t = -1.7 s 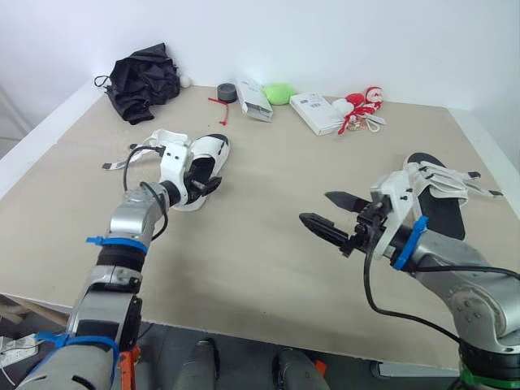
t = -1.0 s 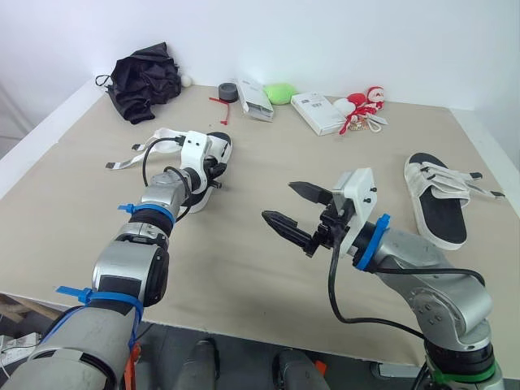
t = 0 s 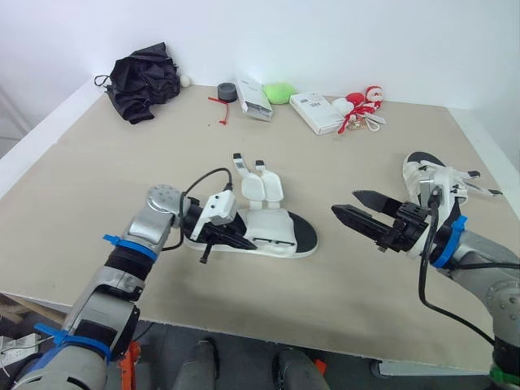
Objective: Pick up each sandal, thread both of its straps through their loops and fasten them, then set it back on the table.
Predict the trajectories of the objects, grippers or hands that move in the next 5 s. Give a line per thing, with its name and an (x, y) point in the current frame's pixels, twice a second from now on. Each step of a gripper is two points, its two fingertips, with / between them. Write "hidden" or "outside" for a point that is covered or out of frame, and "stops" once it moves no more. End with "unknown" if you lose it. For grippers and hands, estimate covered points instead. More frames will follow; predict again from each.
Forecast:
white strapped sandal: (253, 225) (263, 230) (270, 232) (265, 230) (259, 230) (255, 231) (252, 231) (250, 232) (249, 231) (250, 231) (252, 235)
left gripper: (254, 245)/(258, 248) (262, 250)/(265, 253) (269, 253)/(271, 256) (265, 251)/(268, 254) (251, 239)/(257, 261) (245, 210)/(246, 235) (243, 178)/(236, 199) (242, 168)/(238, 180) (242, 160)/(243, 163) (245, 163)/(246, 170) (256, 210)/(255, 227)
right gripper: (352, 193)/(331, 208) (339, 215)/(328, 224) (318, 233)/(316, 239) (298, 234)/(298, 240) (291, 233)/(291, 239) (288, 234)/(288, 240) (285, 235)/(285, 241) stops

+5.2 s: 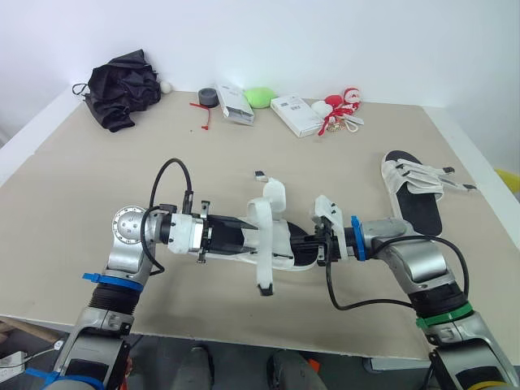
left gripper: (260, 228)/(258, 250) (228, 262)/(219, 306) (262, 260)/(271, 288) (269, 265)/(276, 283) (269, 263)/(270, 266) (264, 242)/(265, 245) (257, 244)/(258, 248) (251, 247)/(251, 250) (252, 231)/(253, 238) (257, 215)/(259, 224) (272, 215)/(272, 218)

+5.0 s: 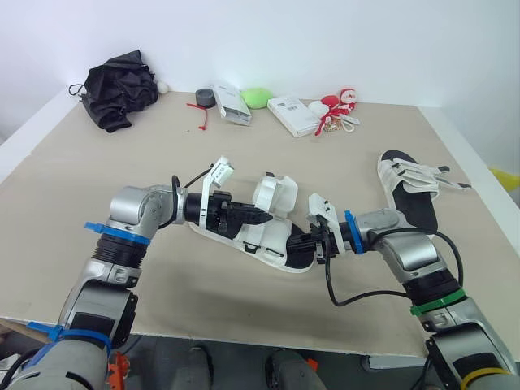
left gripper: (272, 215)/(272, 218) (260, 245)/(260, 248) (251, 240)/(249, 251) (238, 244)/(236, 266) (242, 266)/(243, 284) (246, 279)/(246, 284) (254, 295)/(252, 299) (265, 217)/(265, 220) (272, 194)/(272, 197) (270, 194)/(269, 197) (264, 184)/(258, 195)

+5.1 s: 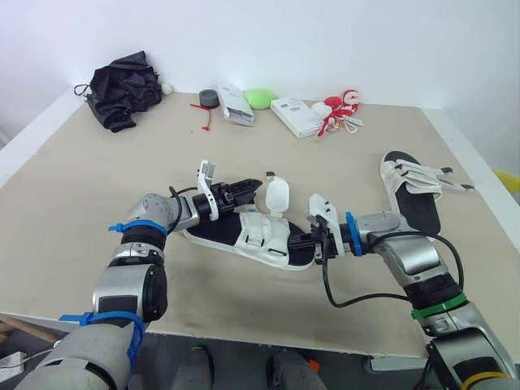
white strapped sandal: (252, 232) (252, 232) (252, 232) (252, 232) (252, 232) (250, 240) (249, 243) stops
left gripper: (262, 182)/(256, 195) (274, 178)/(265, 191) (286, 174)/(275, 187) (292, 171)/(284, 179) (294, 166)/(294, 169) (289, 219)/(289, 221) (276, 237)/(273, 247) (263, 242)/(257, 263) (258, 262)/(257, 282) (255, 281)/(258, 299) (264, 291)/(266, 308)

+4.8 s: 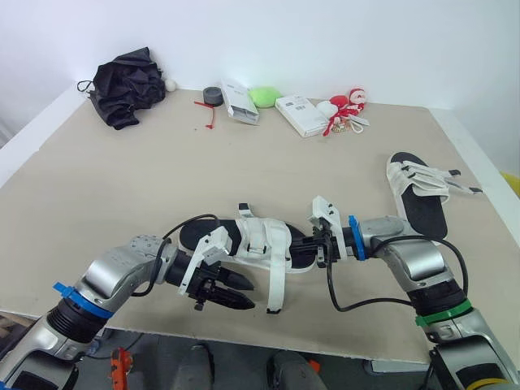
left gripper: (254, 288)/(256, 306) (278, 295)/(280, 311) (289, 294)/(289, 300) (281, 239)/(281, 241) (288, 230)/(287, 233) (288, 228)/(287, 230) (285, 228)/(284, 231) (281, 236)/(280, 238) (274, 249)/(273, 251) (276, 253)/(273, 267) (284, 234)/(284, 241)

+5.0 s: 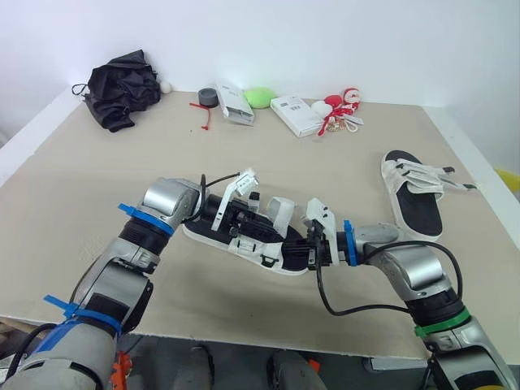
white strapped sandal: (248, 237) (248, 238) (248, 239) (248, 239) (248, 239) (248, 239) (248, 240) (247, 243) (242, 246) stops
left gripper: (284, 234)/(284, 241) (288, 233)/(288, 236) (280, 252)/(279, 254) (278, 232)/(280, 249) (255, 219)/(253, 239) (250, 262)/(251, 285) (261, 271)/(265, 291) (246, 303)/(245, 309) (279, 247)/(278, 250) (287, 221)/(281, 226) (285, 208)/(272, 215)

